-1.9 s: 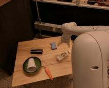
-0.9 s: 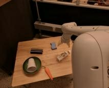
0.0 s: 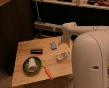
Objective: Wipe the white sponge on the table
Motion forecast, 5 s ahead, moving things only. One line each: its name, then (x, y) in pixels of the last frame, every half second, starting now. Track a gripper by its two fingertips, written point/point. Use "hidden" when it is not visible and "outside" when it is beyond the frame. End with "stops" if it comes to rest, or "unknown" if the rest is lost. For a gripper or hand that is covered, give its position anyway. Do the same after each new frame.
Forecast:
robot's right gripper: (58, 46)/(68, 47) (56, 44)/(65, 44) (50, 42)/(58, 40) (50, 44)/(58, 42) (50, 45)/(57, 43) (49, 44)/(56, 42) (49, 46)/(56, 44) (48, 47)/(56, 45) (48, 47)/(56, 45) (49, 47)/(55, 45) (50, 47)/(56, 45)

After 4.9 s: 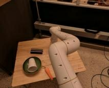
blue sponge: hidden (53, 45) (53, 46) (53, 46) (53, 46) (54, 46) (54, 47) (54, 47) (53, 47) (55, 46) (59, 48)
robot's right gripper: (50, 47)/(56, 45) (49, 45)/(55, 43) (49, 44)/(55, 43) (51, 44)/(56, 43) (50, 46)/(56, 43) (50, 47)/(56, 43) (49, 48)/(55, 44) (49, 48)/(54, 44) (50, 47)/(54, 44) (53, 46)/(57, 44) (56, 48)/(60, 46)

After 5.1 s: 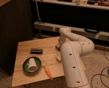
blue sponge: (60, 48) (60, 52) (58, 56) (54, 58) (51, 57) (48, 53) (51, 48) (56, 47) (59, 48) (56, 54) (53, 54)
white drink bottle: (63, 56) (64, 57) (65, 59) (65, 59) (65, 59) hidden hidden hidden (65, 59) (65, 59) hidden
robot's right gripper: (57, 48)/(61, 46) (57, 54)/(61, 51) (55, 56)/(59, 53) (50, 59)/(54, 55) (46, 57)/(50, 54) (45, 53)/(49, 50) (48, 48)/(52, 46) (54, 47)/(59, 45) (55, 49)/(60, 48) (52, 55)/(57, 52) (48, 58)/(52, 54)

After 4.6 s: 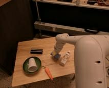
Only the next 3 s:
blue sponge: (56, 55) (52, 53) (49, 51) (48, 49) (53, 48) (58, 47) (61, 49)
robot's right gripper: (52, 56)/(56, 53) (47, 58)/(51, 54) (43, 54)/(47, 51) (43, 49)/(48, 46) (49, 47)/(54, 45) (56, 48)/(60, 46) (57, 49)/(62, 48)

